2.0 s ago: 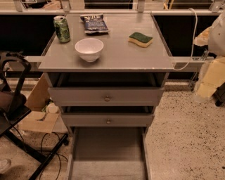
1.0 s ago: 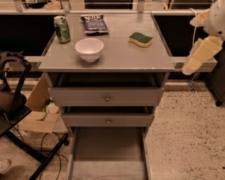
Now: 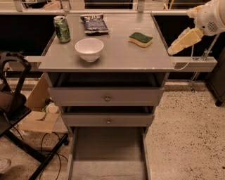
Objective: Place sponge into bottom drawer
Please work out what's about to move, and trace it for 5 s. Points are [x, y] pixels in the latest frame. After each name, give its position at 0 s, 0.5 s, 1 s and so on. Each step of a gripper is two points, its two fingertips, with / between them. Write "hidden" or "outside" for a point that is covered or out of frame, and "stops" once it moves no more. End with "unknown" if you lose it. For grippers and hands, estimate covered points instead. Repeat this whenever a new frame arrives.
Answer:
green and yellow sponge: [141, 39] [141, 39] [141, 39] [141, 39] [141, 39] [140, 39] [139, 39] [137, 40] [136, 39] [140, 34] [150, 25]
robot gripper with yellow fingers: [170, 52]/[187, 13] [161, 50]/[178, 16] [145, 46]/[160, 20] [141, 46]/[157, 24] [137, 46]/[153, 27] [137, 47]/[151, 31] [135, 48]/[146, 37] [136, 47]/[143, 38] [137, 45]/[142, 38] [142, 41]/[146, 33] [154, 31]/[157, 24]

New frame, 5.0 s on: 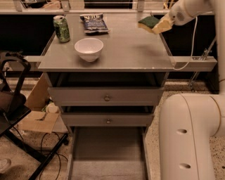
green and yellow sponge: [150, 25] [163, 24] [167, 23] [166, 23] [166, 26] [179, 31] [199, 41] [213, 53] [214, 61] [216, 64] [222, 73]
robot gripper with yellow fingers: [154, 31]/[157, 24] [167, 31]/[170, 23] [170, 30]/[173, 23] [169, 30]/[173, 22] [170, 33]/[173, 25] [184, 37]/[187, 29] [205, 46]/[207, 38] [219, 56]/[221, 49] [221, 65]/[223, 58] [221, 64]/[224, 57] outside

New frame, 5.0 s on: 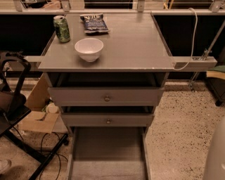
green and yellow sponge: [222, 73] [220, 74] [211, 96] [201, 124] [191, 143] [183, 146] [166, 156] [154, 161] [149, 163] [137, 162] [125, 161]
robot gripper with yellow fingers: outside outside outside [211, 134]/[211, 122] [199, 152]/[200, 141] [191, 155]/[192, 144] [173, 165]/[175, 156] [159, 169]/[162, 162] [153, 171]/[156, 164] [141, 170]/[143, 162] [128, 169]/[131, 160]

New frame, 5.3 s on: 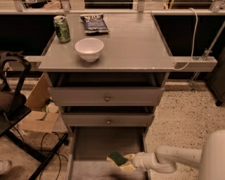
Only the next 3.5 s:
green and yellow sponge: [117, 160] [115, 156] [115, 153] [116, 153] [116, 154] [117, 156] stops
robot gripper with yellow fingers: [120, 168]/[123, 159] [117, 163]/[120, 154] [117, 160]/[120, 151] [117, 160]/[120, 151] [116, 162]/[121, 149] [116, 166]/[124, 146] [119, 168]/[129, 144] [134, 173]/[143, 144]

